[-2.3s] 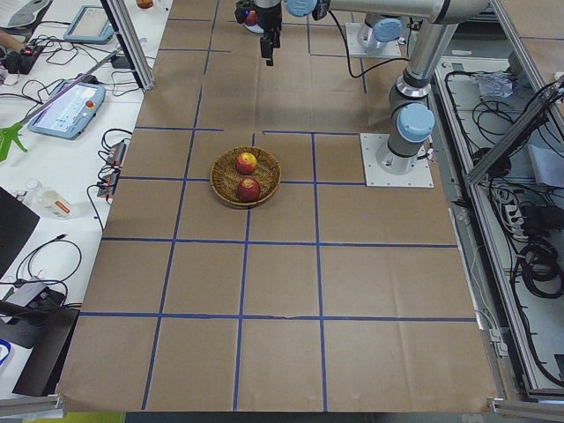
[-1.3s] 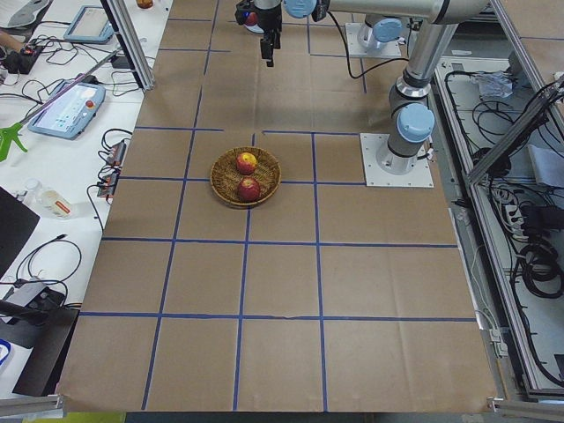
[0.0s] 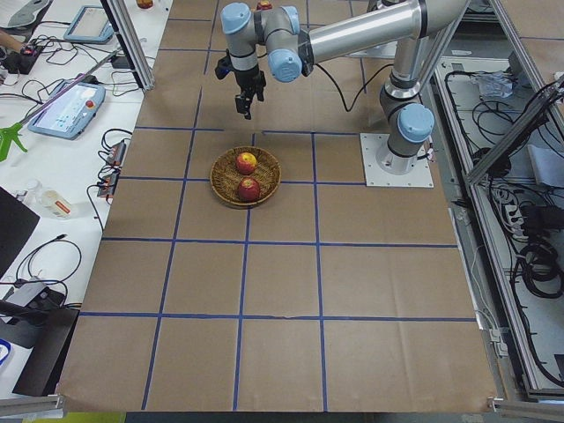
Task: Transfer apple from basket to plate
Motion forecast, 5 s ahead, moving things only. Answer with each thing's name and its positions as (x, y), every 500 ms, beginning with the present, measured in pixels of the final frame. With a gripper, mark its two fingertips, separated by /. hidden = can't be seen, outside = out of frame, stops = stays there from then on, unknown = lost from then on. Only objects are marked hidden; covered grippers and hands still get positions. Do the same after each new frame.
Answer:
red-yellow apple: (246, 163) (246, 163) (246, 163) (246, 163) (247, 163) (249, 147) (251, 122) (254, 98) (255, 86) (255, 79) (256, 81)
robot's left gripper: (249, 119)/(261, 102) (239, 147)/(254, 131) (236, 163)/(252, 147) (239, 169)/(254, 153) (240, 173)/(254, 156) (241, 172)/(252, 160) (238, 155)/(246, 145) (248, 108)/(254, 99) (258, 90)/(261, 81) stops

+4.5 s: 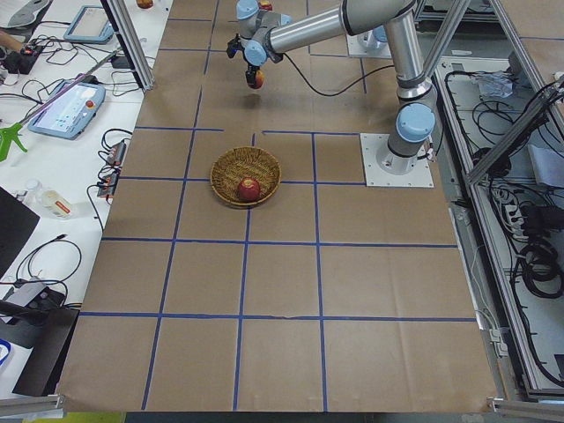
robot's left gripper: (254, 86)/(257, 78) (256, 88)/(259, 81) (256, 89)/(259, 81) (255, 90)/(260, 80) (254, 83)/(259, 70) (251, 66)/(257, 52) (252, 55)/(260, 39) (256, 46)/(264, 30) stops
robot's right gripper: outside outside outside outside outside outside outside outside (266, 18)/(268, 5) (257, 49)/(261, 36) (253, 69)/(257, 56)

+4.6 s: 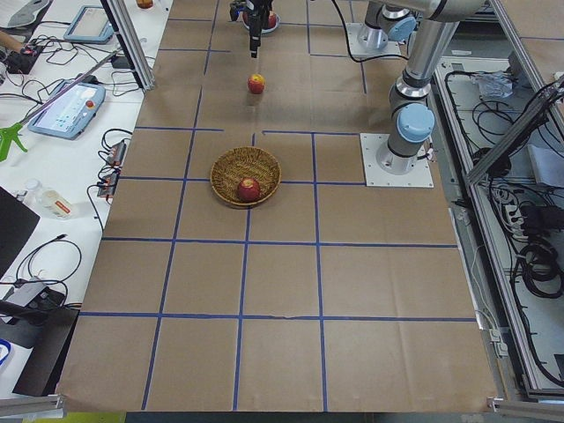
robot's right gripper: (256, 56)/(259, 43) (253, 73)/(256, 60) (254, 87)/(257, 73) (257, 92)/(259, 78) (253, 86)/(255, 78) (251, 63)/(252, 54) (253, 18)/(254, 10) outside outside (261, 3)/outside (262, 5)/outside

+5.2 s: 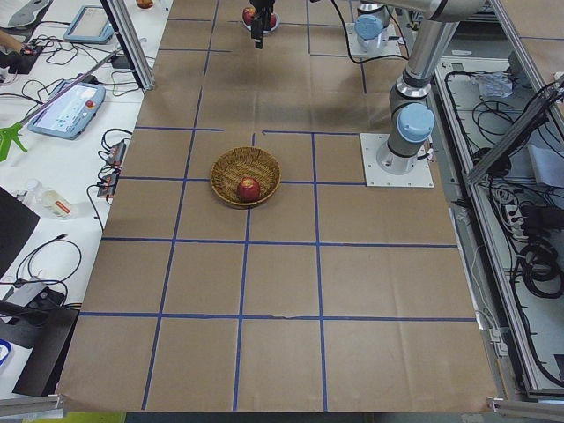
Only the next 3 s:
robot's right gripper: (262, 5)/outside outside outside outside outside outside outside

